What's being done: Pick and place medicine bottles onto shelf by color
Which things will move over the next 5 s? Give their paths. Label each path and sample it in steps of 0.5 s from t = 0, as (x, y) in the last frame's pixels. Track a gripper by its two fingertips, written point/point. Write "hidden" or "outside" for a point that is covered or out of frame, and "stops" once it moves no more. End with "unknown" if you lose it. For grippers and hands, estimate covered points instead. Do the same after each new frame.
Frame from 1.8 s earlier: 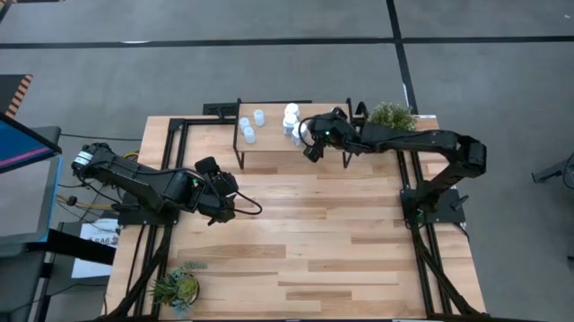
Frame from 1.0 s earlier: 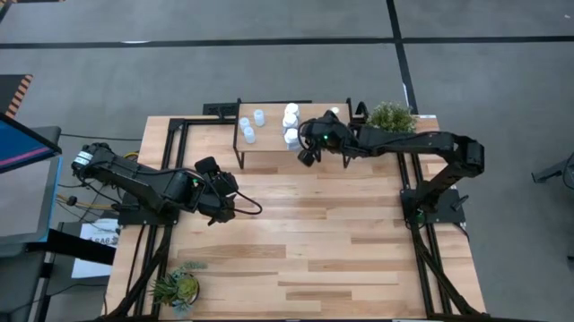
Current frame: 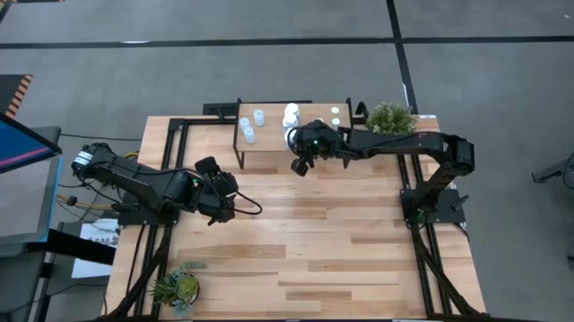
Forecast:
robot's left gripper: (229, 175)/(236, 193) (229, 175)/(236, 193) (230, 175)/(237, 194) (231, 176)/(238, 194) (237, 177)/(245, 195) (238, 177)/(246, 195) (238, 176)/(246, 194) (244, 181)/(253, 198) (254, 167)/(263, 185) (267, 133)/(274, 153) (229, 138)/(237, 156)
robot's right gripper: (292, 147)/(292, 146) (292, 140)/(292, 139) (298, 144)/(298, 143) (342, 173)/(342, 172) (361, 191)/(360, 190) (366, 182)/(366, 182) (359, 186)/(359, 186) stops

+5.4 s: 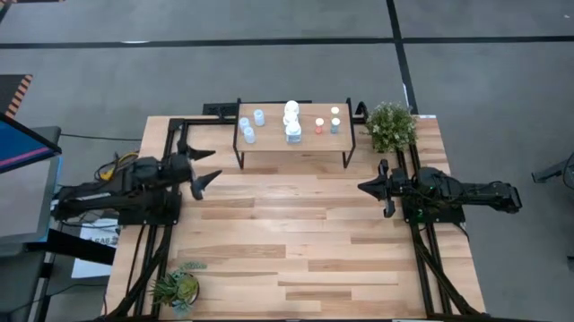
robot's left gripper: (217, 152)/(223, 169) (218, 167)/(220, 186) (223, 176)/(223, 196) (225, 181)/(225, 200) stops

